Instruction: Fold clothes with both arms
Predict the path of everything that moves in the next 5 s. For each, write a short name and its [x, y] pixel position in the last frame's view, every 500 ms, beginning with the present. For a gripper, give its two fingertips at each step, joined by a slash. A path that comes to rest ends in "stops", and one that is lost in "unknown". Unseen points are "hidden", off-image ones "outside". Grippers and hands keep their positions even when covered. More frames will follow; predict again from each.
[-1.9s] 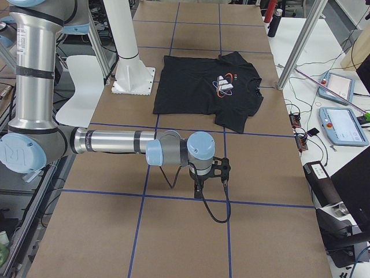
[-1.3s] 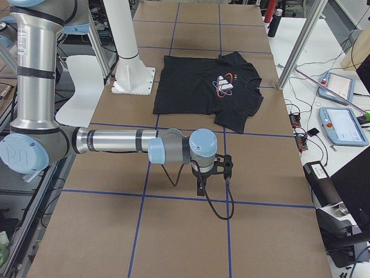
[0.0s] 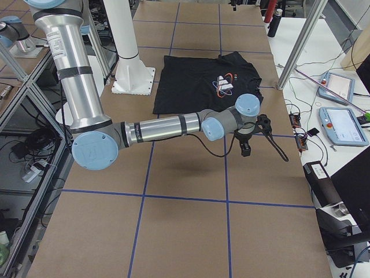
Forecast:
robot's left gripper: [238, 5]/[234, 10] [239, 15]/[237, 19] [240, 17]/[239, 21] [241, 17]/[239, 21] stops
robot's right gripper: [237, 137]/[242, 154] [245, 130]/[249, 146] [247, 122]/[251, 136] [243, 123]/[246, 136] [240, 125]/[244, 137] [240, 124]/[243, 135] [238, 125]/[242, 135] [240, 125]/[242, 132] [243, 124]/[243, 125] [243, 109]/[243, 109] [236, 93]/[236, 93]

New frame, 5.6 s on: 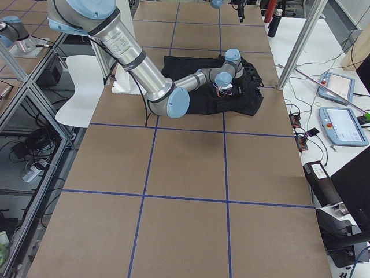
robot's left gripper: [242, 19]/[241, 23] [244, 25]/[243, 29] [243, 39]/[242, 44] [239, 47]/[238, 51] [237, 50]/[237, 54] [237, 51]/[236, 54] [236, 52]/[236, 54] [236, 52]/[236, 52] [236, 51]/[236, 51] [242, 62]/[242, 62] [241, 70]/[241, 70]
robot's right gripper: [241, 94]/[241, 95] [241, 82]/[241, 89] [239, 73]/[239, 84] [240, 72]/[239, 84] [235, 75]/[234, 87] stops

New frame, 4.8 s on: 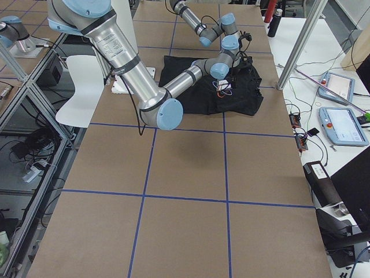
robot's left gripper: [241, 69]/[242, 69] [240, 68]/[241, 70] [225, 58]/[226, 60] [213, 47]/[213, 47] [207, 40]/[207, 40] [204, 40]/[203, 39] [200, 39]/[198, 38] stops
robot's right gripper: [235, 76]/[234, 88] [234, 77]/[233, 89] [220, 76]/[218, 89] [201, 88]/[198, 101] [182, 105]/[178, 119] [171, 106]/[167, 120] [160, 107]/[157, 121] [156, 105]/[153, 118] stops

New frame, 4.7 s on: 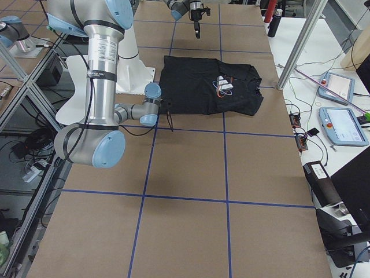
robot's left gripper: [199, 39]/[197, 38] [199, 39]/[197, 38] [199, 39]/[197, 38] [198, 39]/[197, 38] [198, 39]/[197, 38] [187, 44]/[187, 42] [175, 51]/[176, 49] [168, 54]/[169, 53] [168, 54]/[168, 54] stops
robot's right gripper: [157, 103]/[154, 115] [157, 104]/[154, 115] [157, 106]/[155, 114] [156, 108]/[155, 112] [156, 109]/[156, 110] [157, 107]/[157, 107] [157, 104]/[157, 104] [158, 102]/[158, 103] stops

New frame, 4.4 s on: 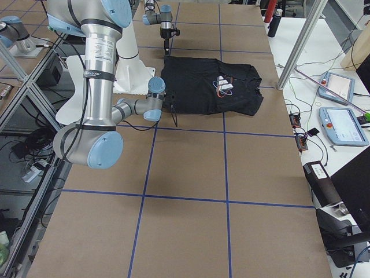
black printed T-shirt: [208, 87] [208, 87] [208, 87] [208, 87] [208, 87] [206, 86] [204, 85] [194, 82] [187, 80] [181, 77] [180, 76]
robot's left gripper: [166, 55]/[167, 55] [166, 56]/[166, 55] [166, 57]/[166, 56] [166, 57]/[166, 57] [166, 57]/[166, 57] [166, 57]/[166, 57] [162, 49]/[162, 49] [155, 41]/[155, 41] [148, 33]/[148, 33] [143, 24]/[143, 24] [143, 24]/[143, 24]
robot's right gripper: [159, 101]/[158, 102] [159, 101]/[159, 101] [160, 101]/[160, 101] [160, 101]/[160, 102] [160, 101]/[160, 102] [161, 101]/[161, 101] [160, 101]/[160, 102] [149, 98]/[149, 99] [142, 94]/[142, 94] [140, 87]/[140, 88] [142, 83]/[142, 84]

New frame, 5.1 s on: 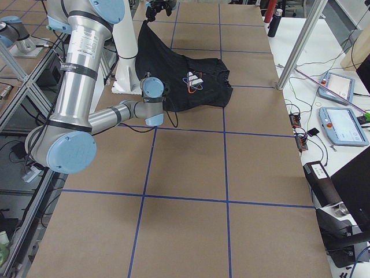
black printed T-shirt: [180, 75] [186, 76] [192, 77] [199, 78] [200, 79] [201, 79] [202, 80] stops
robot's left gripper: [145, 25]/[145, 25] [160, 31]/[160, 31] [183, 32]/[183, 32] [195, 34]/[195, 34] [201, 40]/[201, 40] [209, 45]/[209, 45] [213, 47]/[213, 47] [217, 50]/[217, 50] [219, 47]/[219, 47] stops
robot's right gripper: [145, 83]/[145, 84] [161, 82]/[160, 82] [175, 83]/[175, 84] [193, 87]/[193, 87] [206, 92]/[206, 92] [213, 96]/[212, 96] [219, 98]/[219, 99] [222, 102]/[222, 103] [225, 102]/[225, 103] [225, 103]/[225, 103] [224, 106]/[224, 107]

